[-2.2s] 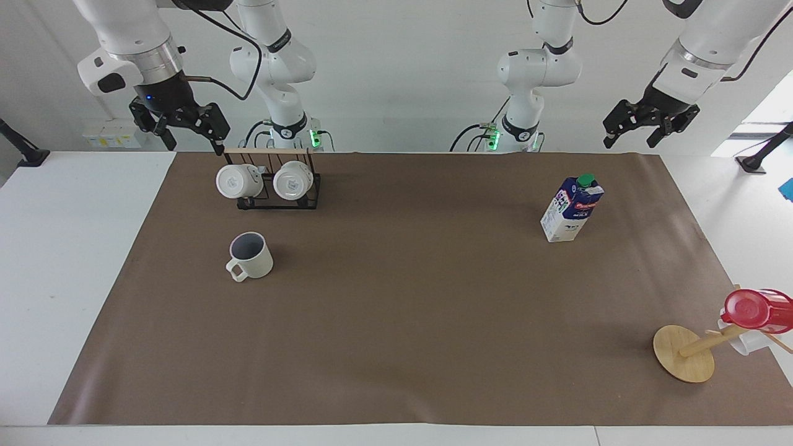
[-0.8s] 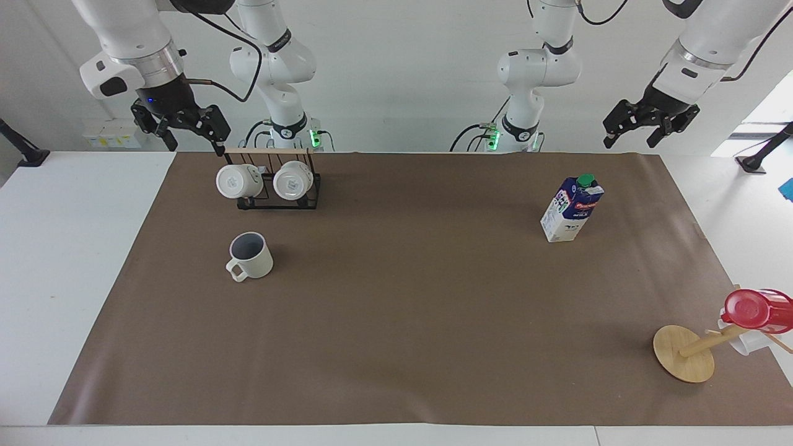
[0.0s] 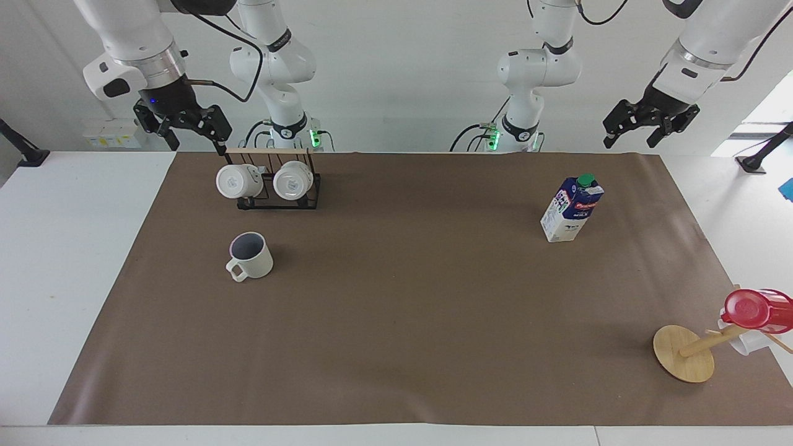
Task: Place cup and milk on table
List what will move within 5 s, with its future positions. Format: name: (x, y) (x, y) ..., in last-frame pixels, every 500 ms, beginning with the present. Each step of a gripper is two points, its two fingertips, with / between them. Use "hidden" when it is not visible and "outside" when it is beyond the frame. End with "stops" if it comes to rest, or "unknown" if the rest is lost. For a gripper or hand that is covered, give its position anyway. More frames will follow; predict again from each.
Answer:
white mug with dark interior: (250, 255) (250, 255) (250, 255) (250, 255) (250, 255) (250, 255) (250, 255) (251, 259) (254, 261) (288, 249) (337, 240)
robot's left gripper: (610, 145)/(650, 144) (610, 145)/(650, 144) (610, 145)/(650, 144) (610, 145)/(650, 144) (610, 145)/(650, 144) (610, 145)/(650, 144) (610, 145)/(650, 144) (610, 145)/(650, 144) (608, 145)/(649, 144) (603, 146)/(644, 146) (596, 163)/(636, 162)
robot's right gripper: (177, 147)/(221, 153) (178, 148)/(221, 153) (179, 148)/(222, 153) (200, 179)/(241, 183) (237, 224)/(275, 225) (245, 248)/(281, 246) (250, 255)/(285, 253) (263, 257)/(274, 257) (265, 258)/(267, 257) (305, 245)/(307, 245) (354, 240)/(355, 240)

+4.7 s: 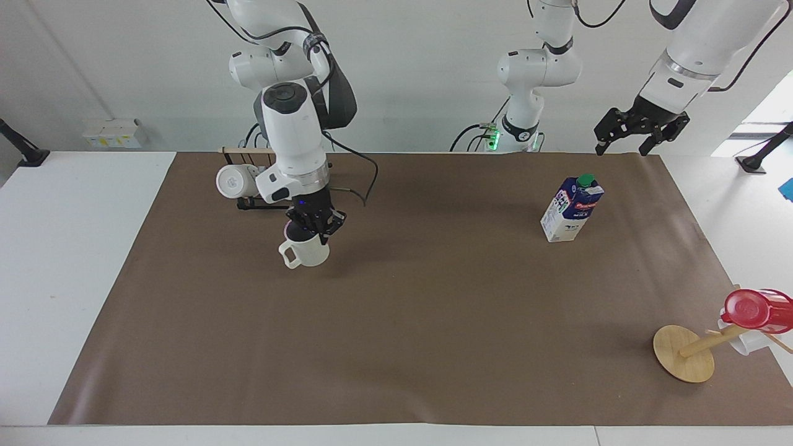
white mug with dark interior: (306, 244) (354, 238) (384, 233) (392, 235) (399, 236) stops
blue and white milk carton: (571, 209) (571, 209) (571, 209) (571, 209) (571, 209) (571, 209) (571, 209) (571, 209) (575, 207) (560, 202) (528, 201)
robot's left gripper: (601, 152)/(642, 152) (594, 165)/(633, 165) (583, 167)/(620, 166) (575, 179)/(611, 179) (573, 185)/(609, 186) (569, 190)/(605, 192) (567, 192)/(602, 194) (570, 194)/(596, 196) (575, 195)/(594, 196) (570, 186)/(589, 187) (526, 181)/(545, 181)
robot's right gripper: (320, 243)/(322, 243) (368, 238)/(370, 238) (400, 236)/(402, 236) (411, 236)/(413, 236) (413, 238)/(415, 239) (411, 237)/(422, 240) (379, 220)/(414, 228) (323, 200)/(361, 208) (247, 185)/(287, 193) (203, 166)/(242, 175) (179, 142)/(219, 151)

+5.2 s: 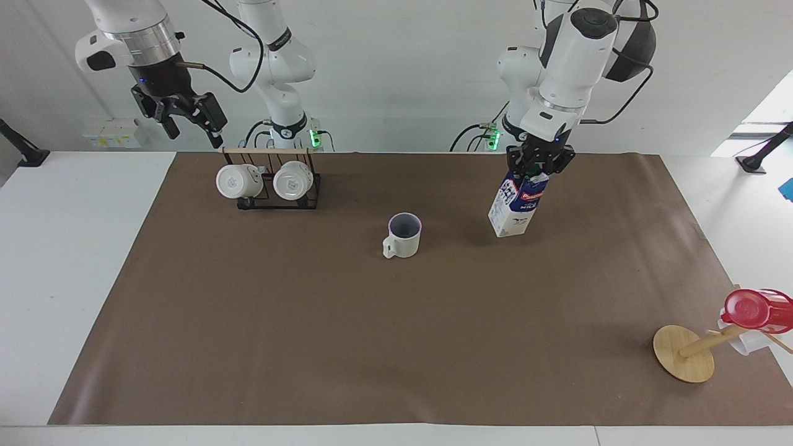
blue and white milk carton: (517, 202) (482, 211) (468, 223) (462, 227) stops
robot's left gripper: (520, 185)/(538, 184) (481, 196)/(499, 195) (467, 209)/(485, 208) (460, 212)/(478, 211) (456, 210)/(474, 210) (453, 210)/(476, 209) (448, 207)/(483, 206) (462, 184)/(500, 181) (539, 162)/(582, 161) (586, 157)/(630, 156) (606, 155)/(649, 154)

